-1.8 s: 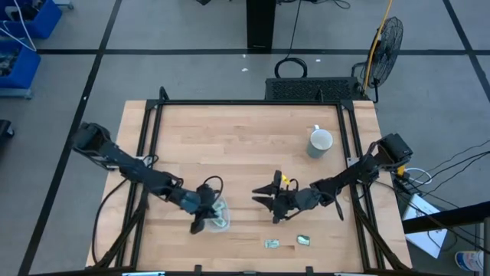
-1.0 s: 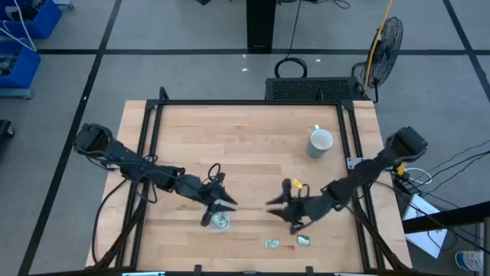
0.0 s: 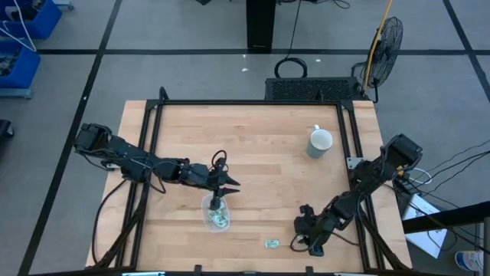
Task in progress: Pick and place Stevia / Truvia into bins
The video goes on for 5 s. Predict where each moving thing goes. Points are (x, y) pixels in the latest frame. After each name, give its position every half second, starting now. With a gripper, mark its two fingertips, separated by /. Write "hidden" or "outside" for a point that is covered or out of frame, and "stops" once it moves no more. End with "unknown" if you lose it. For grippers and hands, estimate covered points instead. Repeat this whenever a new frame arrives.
green sweetener packet: (303, 240) (300, 237) (288, 223) (270, 203) (251, 182) (251, 182) (252, 182) (252, 182) (252, 181) (242, 188) (225, 201)
robot's left gripper: (240, 185)/(239, 190) (240, 185)/(239, 190) (240, 185)/(239, 190) (241, 184)/(240, 190) (245, 174)/(245, 180) (256, 181)/(256, 186) (255, 176)/(256, 186) (255, 176)/(256, 186) (256, 182)/(256, 183) (252, 189)/(252, 190) (213, 209)/(213, 209)
robot's right gripper: (299, 244)/(297, 237) (299, 238)/(297, 230) (290, 222)/(290, 217) (268, 190)/(268, 189) (249, 180)/(249, 179) (248, 178)/(248, 177) (248, 179)/(248, 178) (248, 179)/(248, 178) (248, 181)/(248, 176) (251, 186)/(250, 178) (262, 202)/(260, 194)

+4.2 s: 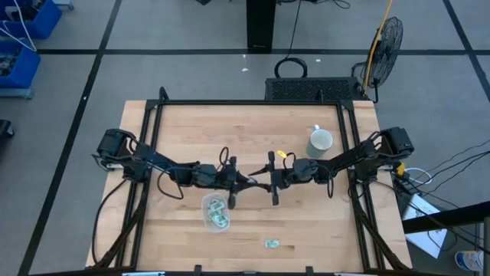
green sweetener packet: (252, 181) (235, 193) (218, 205) stops
green sweetener packet: (272, 244) (272, 244) (272, 244) (271, 244) (271, 243) (268, 238) (265, 229) (265, 229) (265, 229) (262, 221) (253, 197)
robot's left gripper: (256, 183)/(256, 184) (236, 194)/(236, 195) (215, 209)/(215, 212) (231, 196)/(231, 204) (234, 187)/(234, 195) (234, 186)/(234, 194) (234, 183)/(234, 191) stops
robot's right gripper: (248, 182)/(248, 175) (256, 192)/(255, 184) (265, 207)/(262, 199) (276, 242)/(271, 233) (272, 244)/(268, 235) (268, 236)/(264, 228) (262, 218)/(261, 215) (270, 235)/(266, 228) (270, 236)/(265, 225) (265, 223)/(263, 218) (255, 201)/(254, 197)

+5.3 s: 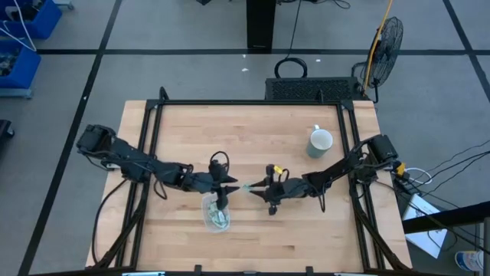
green sweetener packet: (248, 188) (247, 180) (247, 180) (242, 185) (219, 201) (216, 205) stops
robot's left gripper: (237, 181)/(238, 188) (248, 178)/(249, 184) (247, 178)/(248, 184) (245, 180)/(245, 180) (217, 204)/(217, 204) (217, 204)/(217, 207) (218, 186)/(217, 193) (199, 158)/(200, 165) stops
robot's right gripper: (249, 190)/(249, 186) (250, 182)/(250, 178) (250, 182)/(250, 178) (250, 187)/(250, 181) (253, 184)/(254, 176) (253, 184)/(254, 176) (268, 190)/(269, 180) (301, 181)/(301, 171) (313, 176)/(312, 166) (318, 171)/(317, 162) (314, 176)/(313, 167)

